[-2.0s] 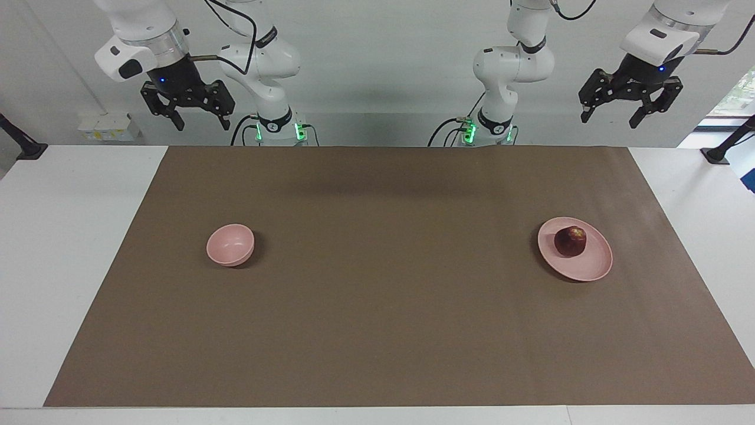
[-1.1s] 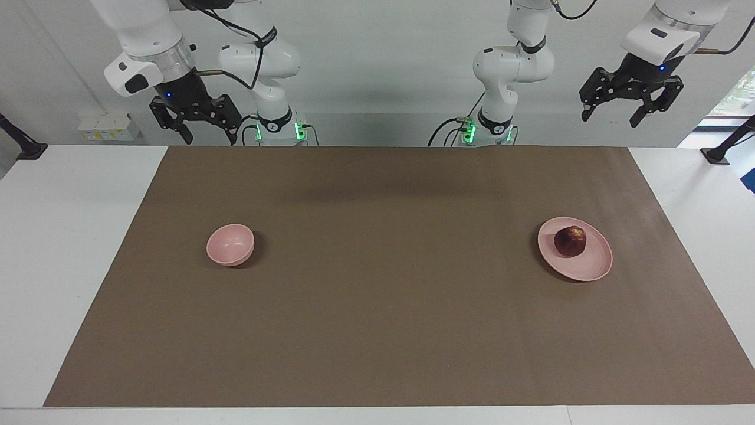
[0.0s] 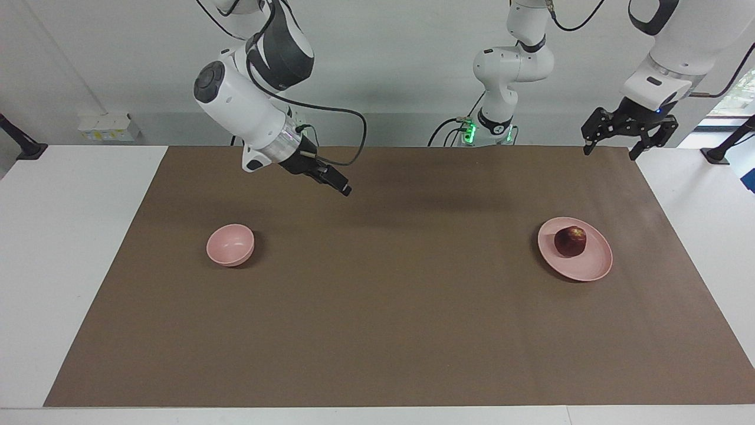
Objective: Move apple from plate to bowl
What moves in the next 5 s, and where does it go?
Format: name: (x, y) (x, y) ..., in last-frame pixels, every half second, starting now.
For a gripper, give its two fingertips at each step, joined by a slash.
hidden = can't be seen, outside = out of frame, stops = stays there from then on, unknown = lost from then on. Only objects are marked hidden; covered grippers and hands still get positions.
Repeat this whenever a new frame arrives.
dark red apple: (571, 241) (571, 241) (571, 241) (571, 241) (571, 240) (572, 235) (518, 213) (468, 192) (455, 183) (443, 173) (439, 166)
left gripper: (346, 195)/(349, 189) (360, 201)/(363, 195) (372, 207)/(363, 181) (391, 212)/(384, 183) (396, 213)/(391, 185) (403, 213)/(398, 183) (418, 196)/(416, 163) (429, 185)/(429, 151) (431, 187)/(432, 153) (434, 187)/(439, 156) (437, 183)/(442, 153)
right gripper: (586, 153)/(632, 159) (581, 185)/(623, 191) (572, 219)/(612, 224) (560, 233)/(592, 239) (563, 236)/(587, 238) (564, 230)/(588, 232) (514, 207)/(535, 214) (470, 183)/(485, 195) (460, 173)/(473, 186) (450, 161)/(461, 178) (445, 154)/(454, 172)

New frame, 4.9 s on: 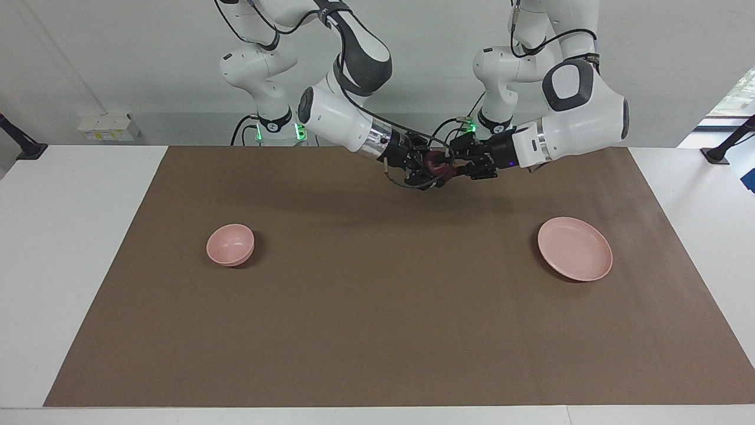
dark red apple: (439, 166) (439, 166) (425, 173) (387, 179) (314, 197) (263, 210) (235, 238) (229, 246) (231, 247) stops
left gripper: (436, 183)/(442, 152) (438, 182)/(442, 155) (423, 189)/(427, 163) (388, 193)/(392, 178) (308, 205)/(325, 199) (252, 214)/(278, 214) (222, 238)/(251, 239) (214, 246)/(243, 246) (206, 248)/(243, 246) (190, 216)/(232, 219) (168, 165)/(211, 172)
right gripper: (445, 155)/(454, 172) (445, 153)/(454, 172) (450, 158)/(474, 180) (462, 165)/(493, 184) (491, 182)/(529, 197) (512, 195)/(553, 207) (574, 157)/(625, 163) (589, 148)/(638, 152) stops

